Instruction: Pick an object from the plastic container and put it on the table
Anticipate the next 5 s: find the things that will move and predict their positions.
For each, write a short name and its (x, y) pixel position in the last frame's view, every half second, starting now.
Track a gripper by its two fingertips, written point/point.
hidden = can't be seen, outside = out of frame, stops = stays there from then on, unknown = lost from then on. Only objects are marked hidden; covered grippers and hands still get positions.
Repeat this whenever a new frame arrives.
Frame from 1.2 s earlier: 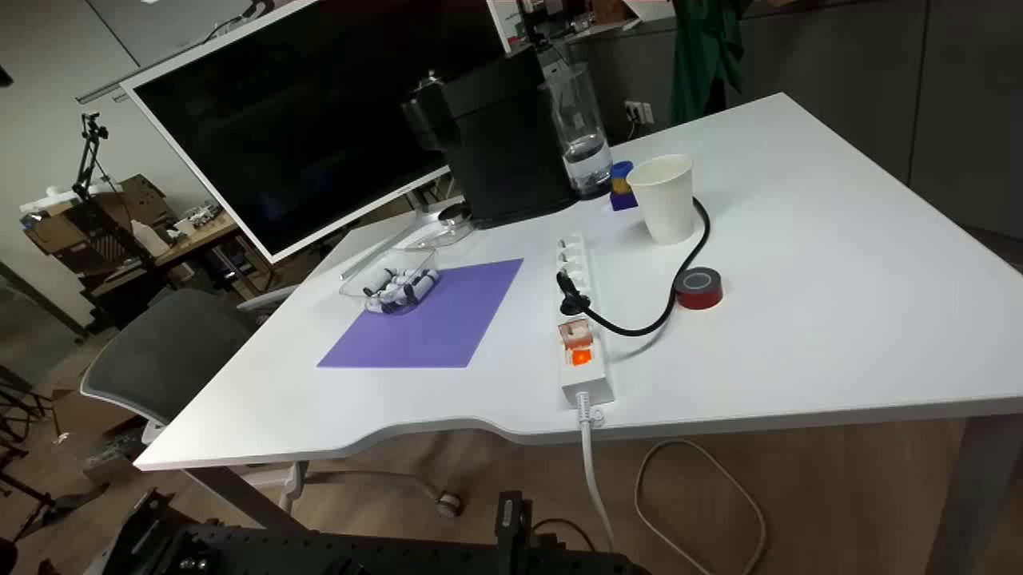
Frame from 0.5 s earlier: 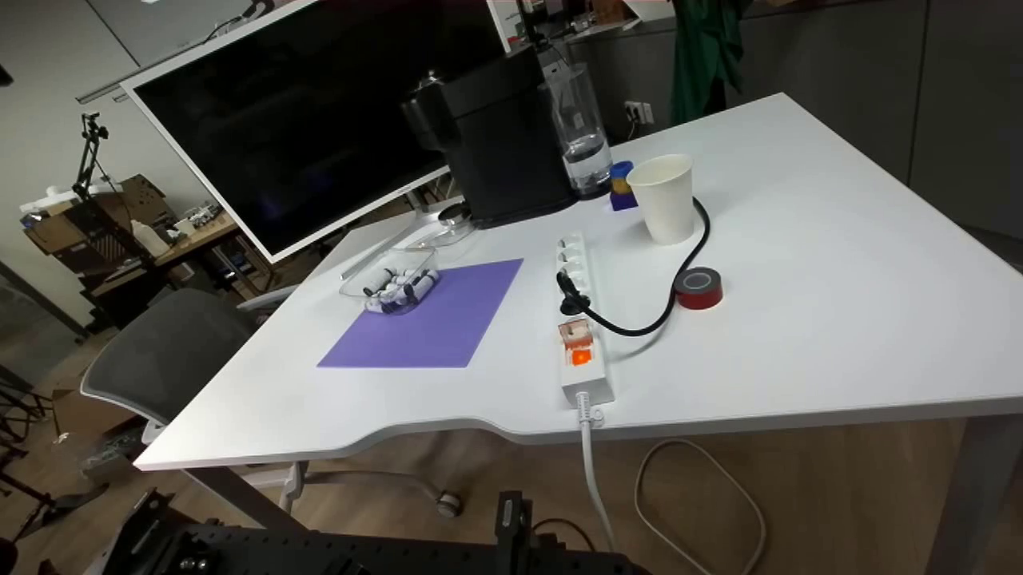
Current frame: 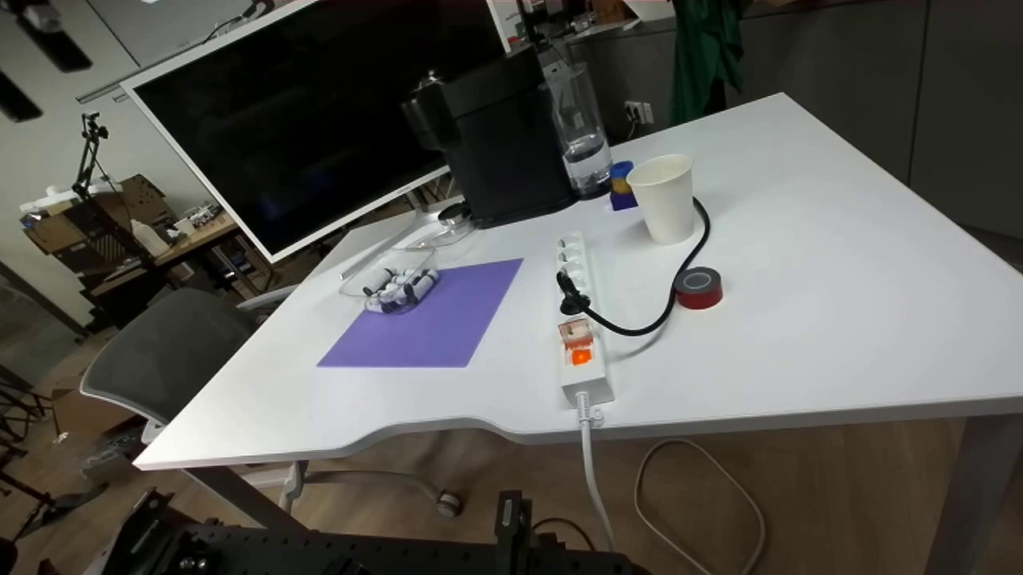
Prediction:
gripper: (77, 66)/(30, 113) (318, 81)/(282, 110) (360, 151)/(327, 167) (370, 165)/(336, 183) (407, 211)/(372, 228) (399, 232)/(363, 245) (393, 236)/(356, 249) (400, 255)/(364, 267) (407, 263)/(371, 275) (409, 266)/(372, 278) (400, 275)/(377, 283)

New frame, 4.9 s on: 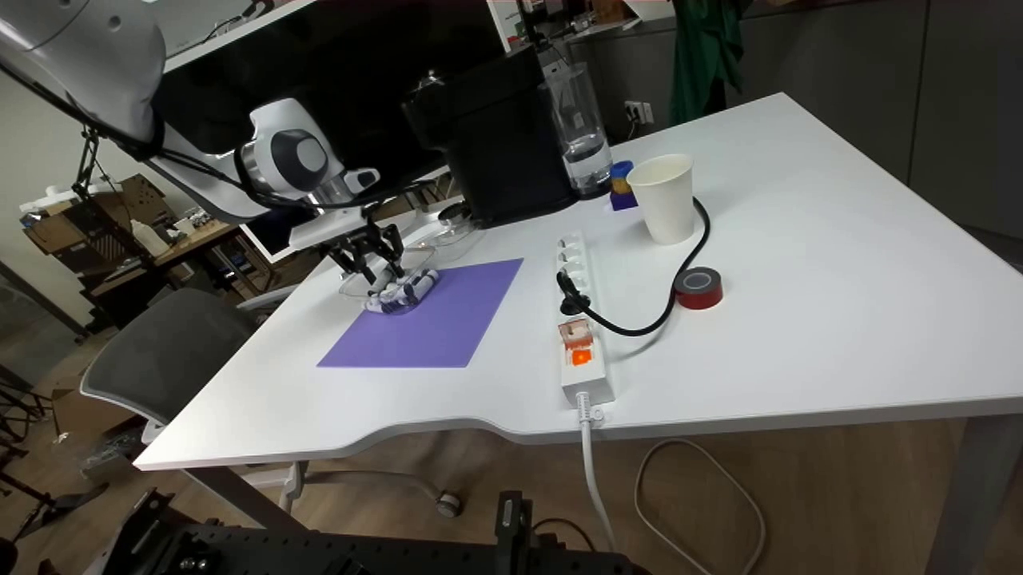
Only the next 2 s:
small white bottle with dark cap: (380, 281) (380, 270) (379, 259) (395, 281) (409, 300)
gripper: (402, 274)/(377, 283) (389, 271)/(378, 275) (388, 252)/(377, 256) (405, 266)/(393, 270) (428, 293)/(415, 294)

